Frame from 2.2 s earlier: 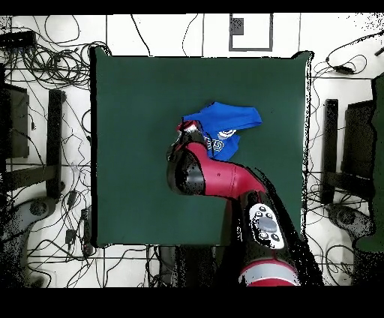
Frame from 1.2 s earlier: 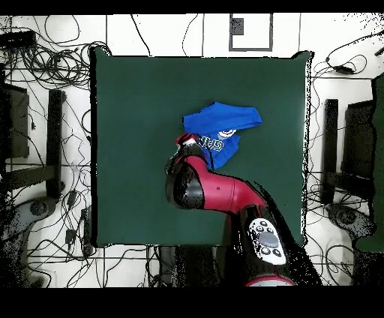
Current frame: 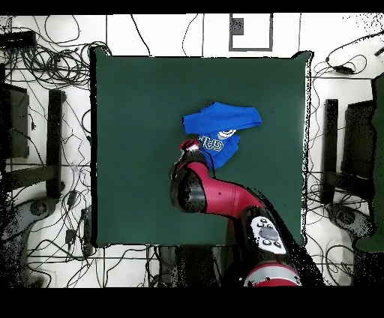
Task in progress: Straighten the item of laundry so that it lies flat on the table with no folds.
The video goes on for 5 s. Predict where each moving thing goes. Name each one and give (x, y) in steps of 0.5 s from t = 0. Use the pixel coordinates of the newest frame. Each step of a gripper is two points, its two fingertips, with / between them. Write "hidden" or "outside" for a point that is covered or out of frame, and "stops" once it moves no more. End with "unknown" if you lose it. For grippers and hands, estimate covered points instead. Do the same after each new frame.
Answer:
gripper: (200, 141)/(200, 141) (201, 142)/(201, 142) (200, 149)/(200, 149) (199, 151)/(199, 151) (199, 152)/(199, 152) (203, 153)/(203, 153) (203, 153)/(203, 153) (201, 152)/(201, 152) (199, 146)/(199, 146) (201, 140)/(201, 140) (201, 138)/(201, 138)

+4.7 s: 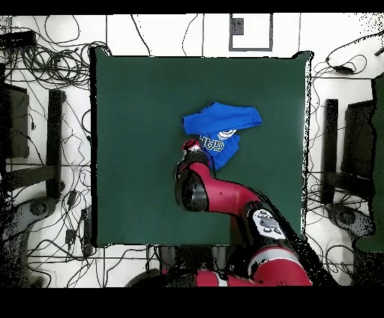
gripper: (201, 139)/(201, 139) (203, 135)/(203, 135) (207, 132)/(207, 132) (210, 130)/(210, 130) (209, 129)/(209, 129) (202, 125)/(202, 125) (197, 124)/(197, 124) (197, 124)/(197, 124) (195, 122)/(195, 122) (197, 121)/(197, 121) (202, 122)/(202, 122)

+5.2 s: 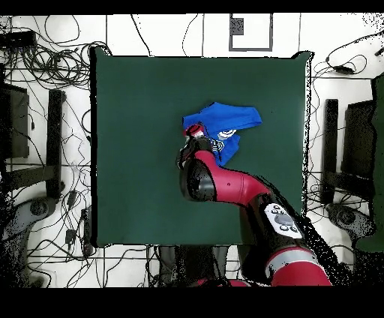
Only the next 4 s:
gripper: (205, 123)/(205, 123) (210, 123)/(210, 123) (210, 124)/(210, 124) (214, 126)/(214, 126) (219, 127)/(219, 127) (218, 130)/(218, 130) (214, 135)/(214, 135) (212, 138)/(212, 138) (212, 138)/(212, 138)

